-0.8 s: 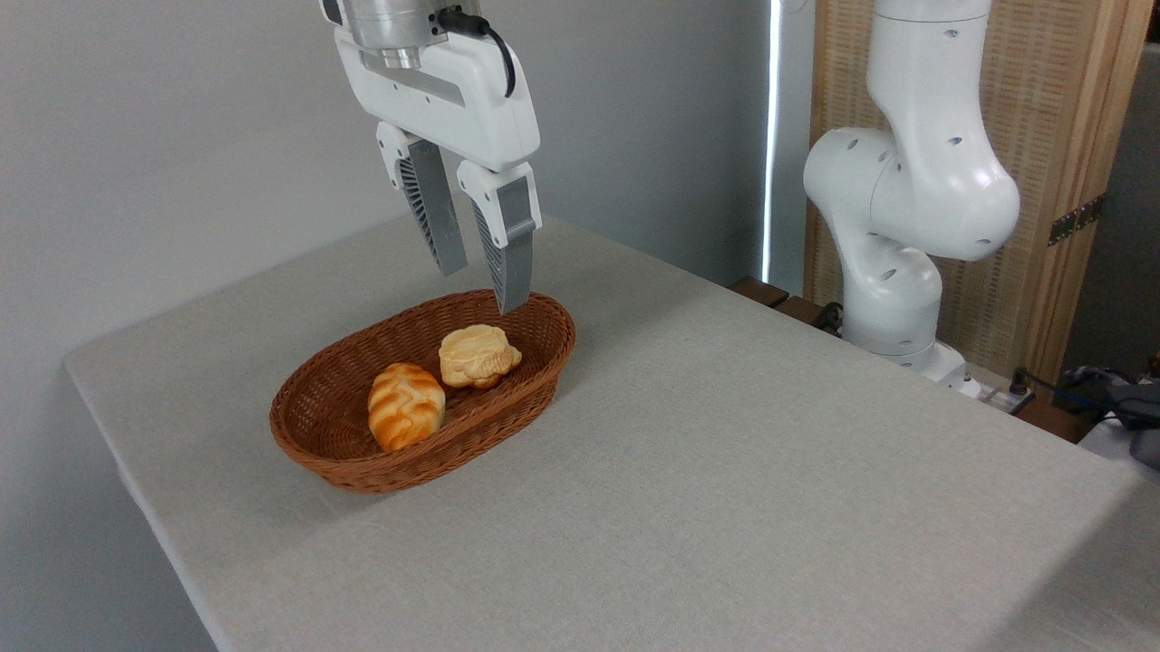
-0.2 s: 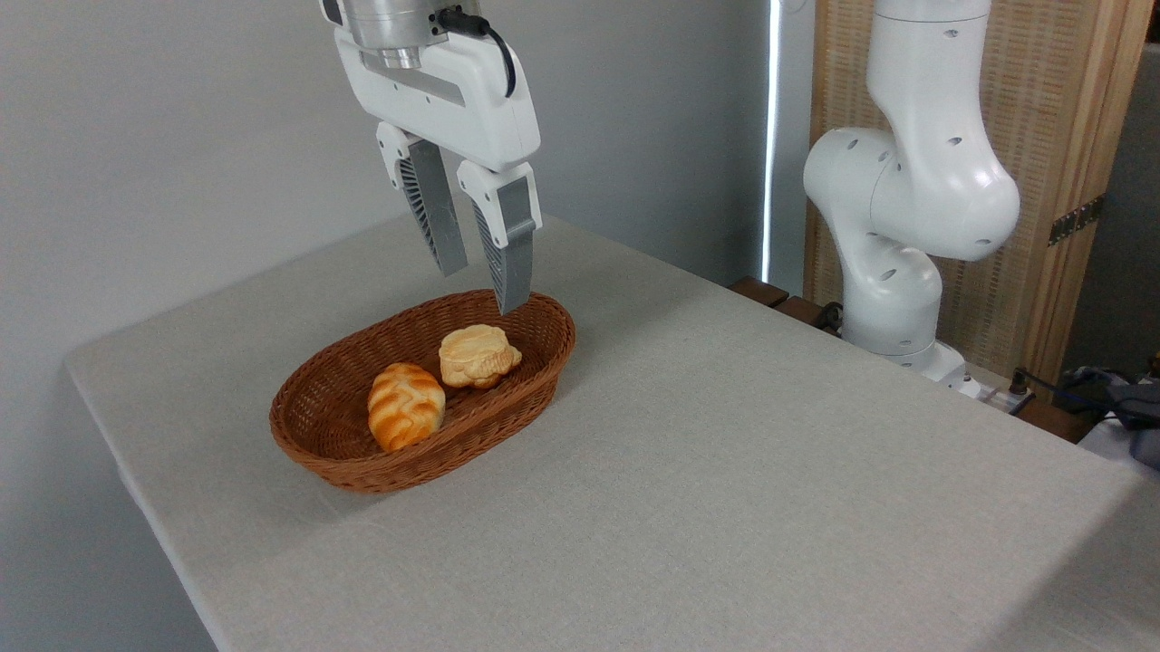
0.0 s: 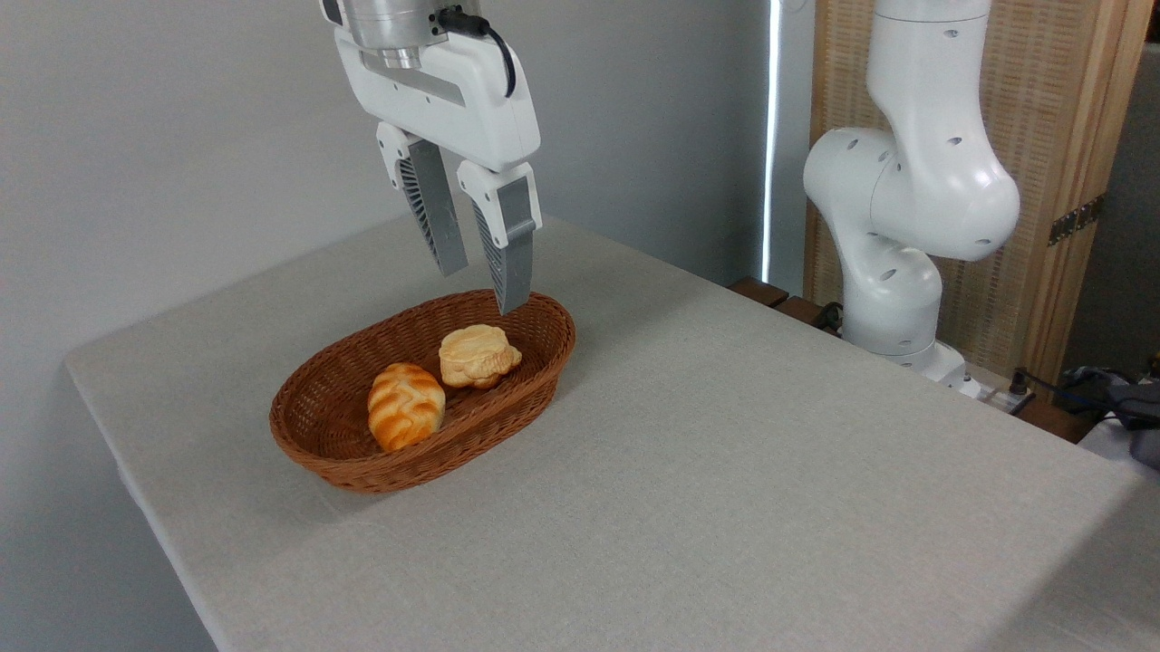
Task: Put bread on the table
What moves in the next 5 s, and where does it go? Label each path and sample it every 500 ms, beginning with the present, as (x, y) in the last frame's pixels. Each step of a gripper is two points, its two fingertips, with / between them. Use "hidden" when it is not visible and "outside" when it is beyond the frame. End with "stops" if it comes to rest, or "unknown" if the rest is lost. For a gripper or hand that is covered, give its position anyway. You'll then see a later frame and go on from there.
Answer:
robot gripper: (453, 272)/(513, 308) (453, 275)/(511, 311) (453, 288)/(503, 323) (453, 301)/(495, 335) (446, 323)/(485, 358) (436, 347)/(475, 383) (438, 357)/(481, 392) (447, 359)/(489, 391) (451, 358)/(487, 385) (454, 361)/(483, 381) (468, 350)/(492, 368)

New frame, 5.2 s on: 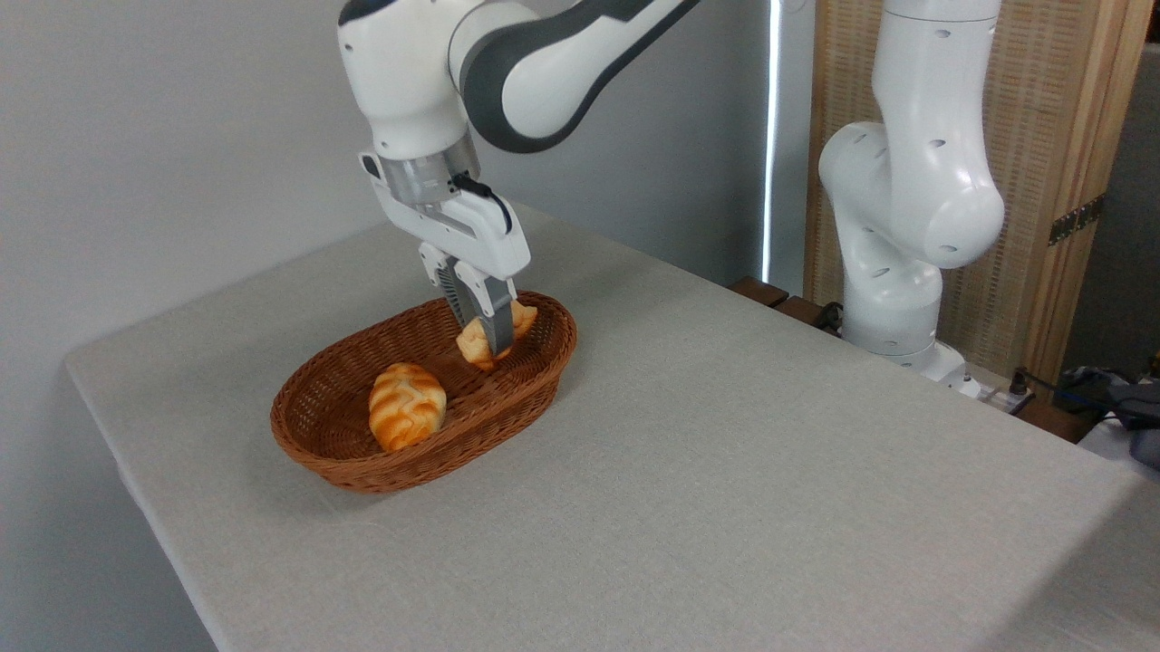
round flower-shaped bread roll: (495, 335) (473, 315) (478, 416) (486, 480) (502, 571) (452, 602) (439, 605) stops
robot gripper: (478, 337)/(502, 355) (449, 317)/(480, 335) (455, 417)/(482, 439) (463, 483)/(485, 505) (458, 499)/(492, 521) (442, 488)/(492, 510) (424, 371)/(491, 400) (426, 299)/(498, 333) (415, 279)/(482, 317) (422, 286)/(489, 322) (425, 291)/(486, 329)

